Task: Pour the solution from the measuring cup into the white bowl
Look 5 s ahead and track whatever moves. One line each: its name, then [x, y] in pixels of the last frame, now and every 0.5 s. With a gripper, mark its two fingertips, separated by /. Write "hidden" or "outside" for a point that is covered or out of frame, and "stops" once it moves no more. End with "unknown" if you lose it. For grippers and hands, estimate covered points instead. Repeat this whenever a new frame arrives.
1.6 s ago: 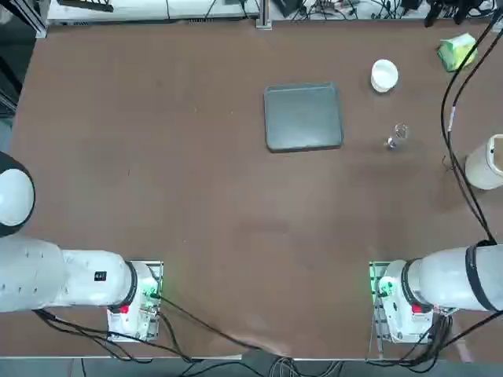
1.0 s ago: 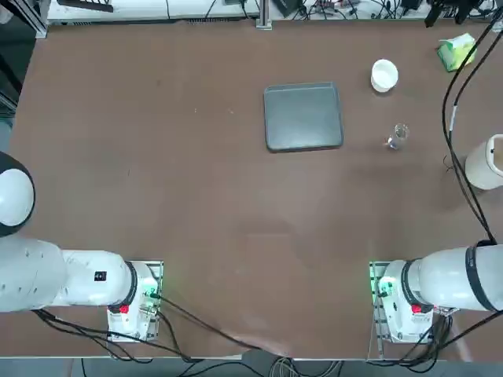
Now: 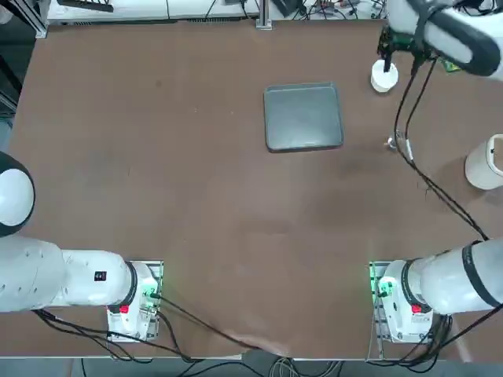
right gripper: [386, 71]/[413, 75] [381, 91]/[406, 96] [376, 111]/[399, 117] [376, 127]/[397, 136] [382, 133]/[399, 142] [386, 134]/[400, 146] [390, 135]/[400, 148] [392, 135]/[401, 148] [392, 129]/[402, 142] [391, 115]/[402, 128] [387, 98]/[398, 110]

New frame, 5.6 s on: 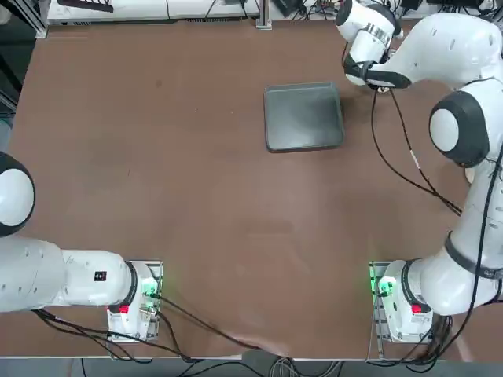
small clear measuring cup: hidden hidden hidden hidden [379, 77] [376, 73] [373, 67] [380, 63] [382, 59] [386, 59] [392, 60]
right gripper: [383, 77]/[394, 88] [381, 71]/[393, 82] [379, 69]/[391, 80] [376, 71]/[389, 83] [373, 73]/[387, 85] [370, 67]/[383, 81] [368, 59]/[378, 76] [376, 54]/[385, 73] [378, 48]/[385, 69] [382, 48]/[389, 69] [388, 51]/[396, 71]

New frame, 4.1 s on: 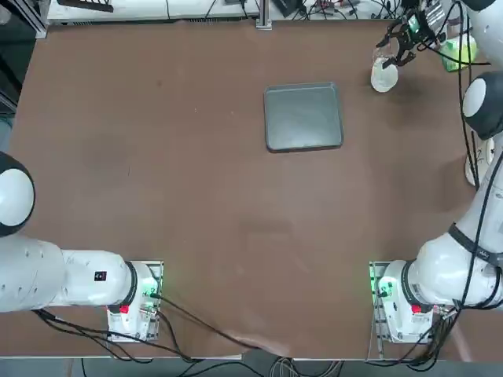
small clear measuring cup: [382, 57] [388, 59] [394, 61] [399, 67] [400, 88] [402, 109] [400, 127] [400, 137] stops
right gripper: [377, 46]/[384, 68] [384, 49]/[391, 70] [390, 51]/[398, 72] [395, 59]/[404, 78] [395, 83]/[406, 98] [395, 107]/[409, 118] [393, 126]/[408, 137] [391, 139]/[407, 151] [381, 138]/[403, 147] [368, 138]/[391, 141] [367, 106]/[388, 110]

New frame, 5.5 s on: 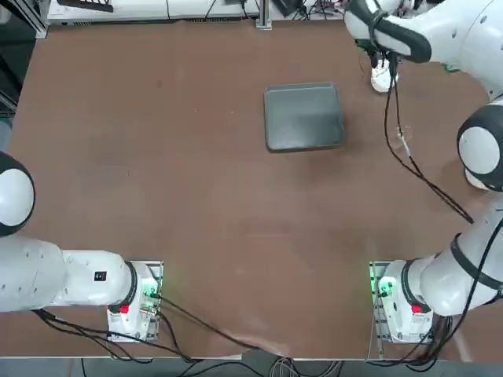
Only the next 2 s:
right gripper: [373, 67]/[396, 72] [391, 51]/[417, 52] [402, 43]/[430, 43] [414, 34]/[442, 34] [423, 28]/[451, 27]

